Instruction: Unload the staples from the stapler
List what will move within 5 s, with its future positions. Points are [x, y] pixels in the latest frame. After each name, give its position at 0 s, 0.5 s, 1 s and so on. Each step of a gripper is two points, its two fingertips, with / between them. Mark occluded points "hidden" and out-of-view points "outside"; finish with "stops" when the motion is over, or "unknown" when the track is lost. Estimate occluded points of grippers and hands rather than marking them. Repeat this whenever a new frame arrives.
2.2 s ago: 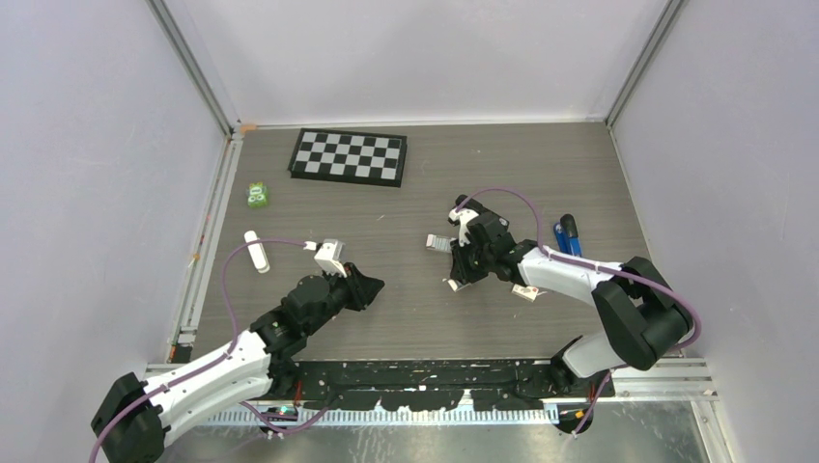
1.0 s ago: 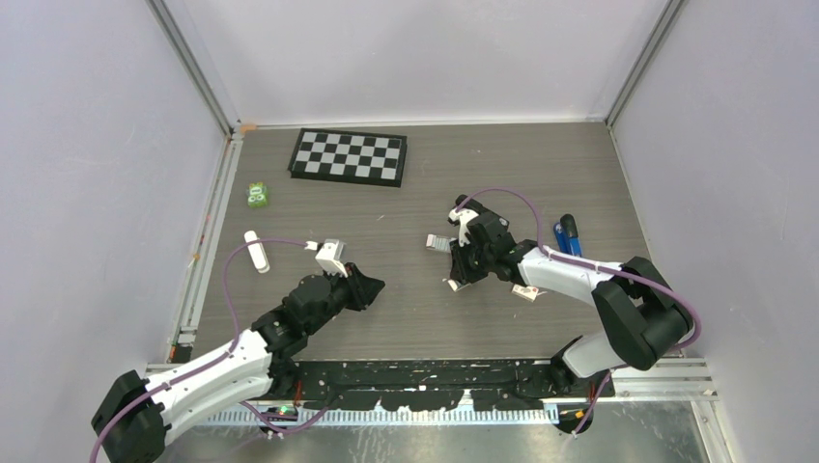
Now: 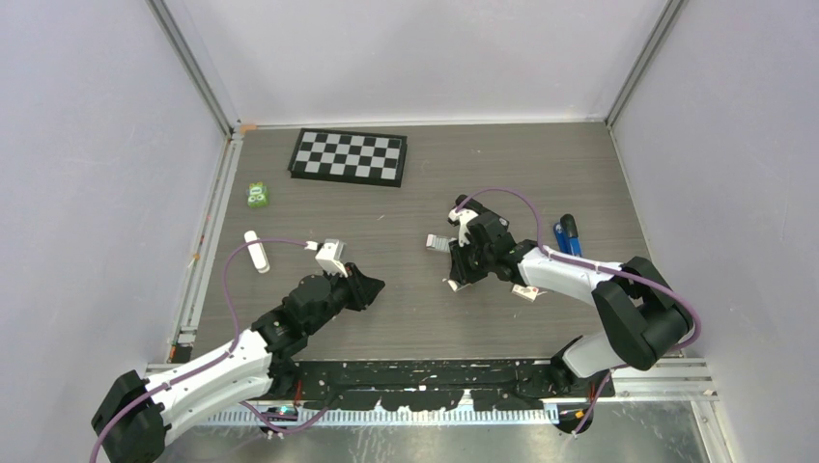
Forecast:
robot's left gripper: [379, 281]/[383, 281] [379, 282]/[383, 282] [379, 282]/[383, 283] [380, 282]/[384, 283] [380, 282]/[384, 283] [380, 282]/[384, 283] [390, 282]/[394, 283] [399, 281]/[403, 281] stops
robot's right gripper: [452, 277]/[457, 274] [453, 277]/[458, 275] [455, 278]/[459, 276] [455, 277]/[460, 275] [455, 277]/[460, 275] [454, 278]/[461, 275] [454, 259]/[461, 254] [461, 270]/[468, 262] [455, 278]/[465, 266] stops

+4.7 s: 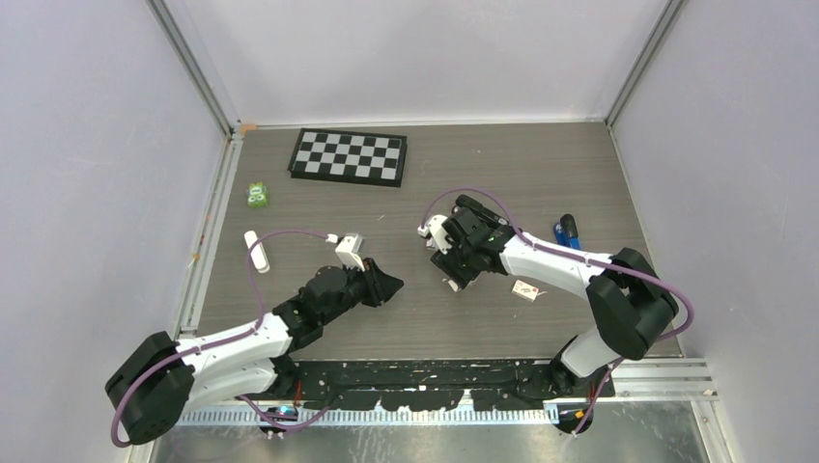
robot's left gripper: [398, 280]/[402, 281] [397, 280]/[402, 280] [397, 279]/[401, 280] [397, 279]/[401, 280] [397, 279]/[400, 279] [396, 279]/[400, 279] [396, 279]/[400, 279] [396, 279]/[400, 279] [396, 278]/[400, 278] [402, 279]/[420, 292] [452, 264]/[468, 278]
robot's right gripper: [455, 280]/[466, 266] [455, 282]/[467, 266] [456, 279]/[467, 264] [456, 279]/[468, 264] [456, 280]/[468, 264] [457, 279]/[468, 263] [458, 279]/[469, 263] [457, 281]/[469, 265] [459, 279]/[470, 264] [463, 264]/[480, 246] [483, 243]/[503, 233]

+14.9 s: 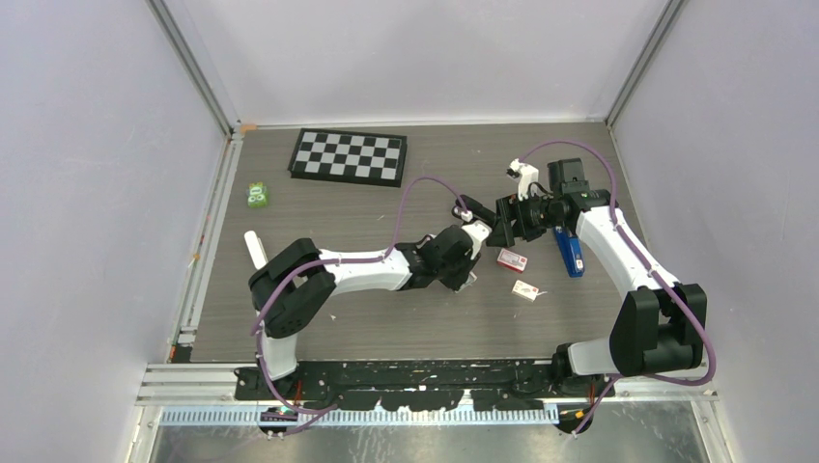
robot's left gripper: [459, 272]/[465, 277] [459, 272]/[466, 277] [459, 272]/[465, 277] [459, 272]/[465, 277] [459, 272]/[466, 277] [459, 272]/[466, 277] [459, 273]/[465, 278] [458, 273]/[465, 278] [457, 276]/[463, 280] [457, 272]/[463, 276] [437, 274]/[446, 280]

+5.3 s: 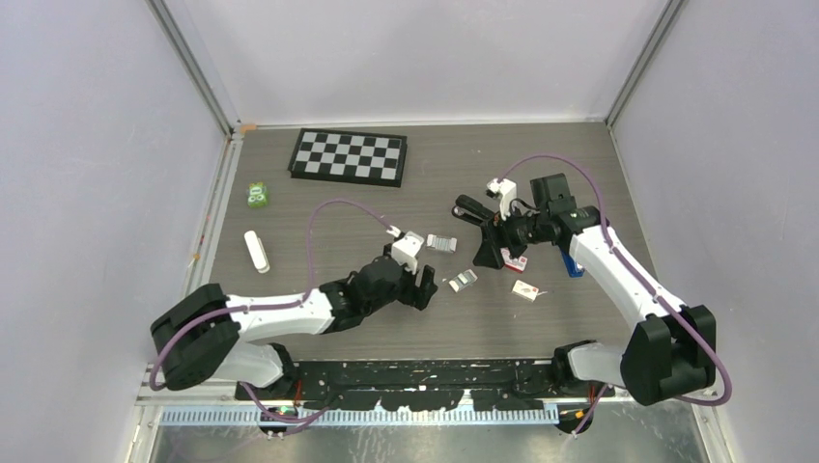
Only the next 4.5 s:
robot's left gripper: [412, 271]/[437, 286] [396, 278]/[427, 294] [395, 281]/[425, 296] [405, 286]/[433, 300] [408, 287]/[436, 299] stops
robot's right gripper: [474, 262]/[490, 246] [471, 271]/[483, 247] [470, 285]/[475, 252] [471, 278]/[481, 253] [473, 277]/[483, 253] [472, 278]/[482, 255] [473, 281]/[483, 258] [473, 276]/[479, 263] [471, 271]/[473, 267] [468, 273]/[470, 270]

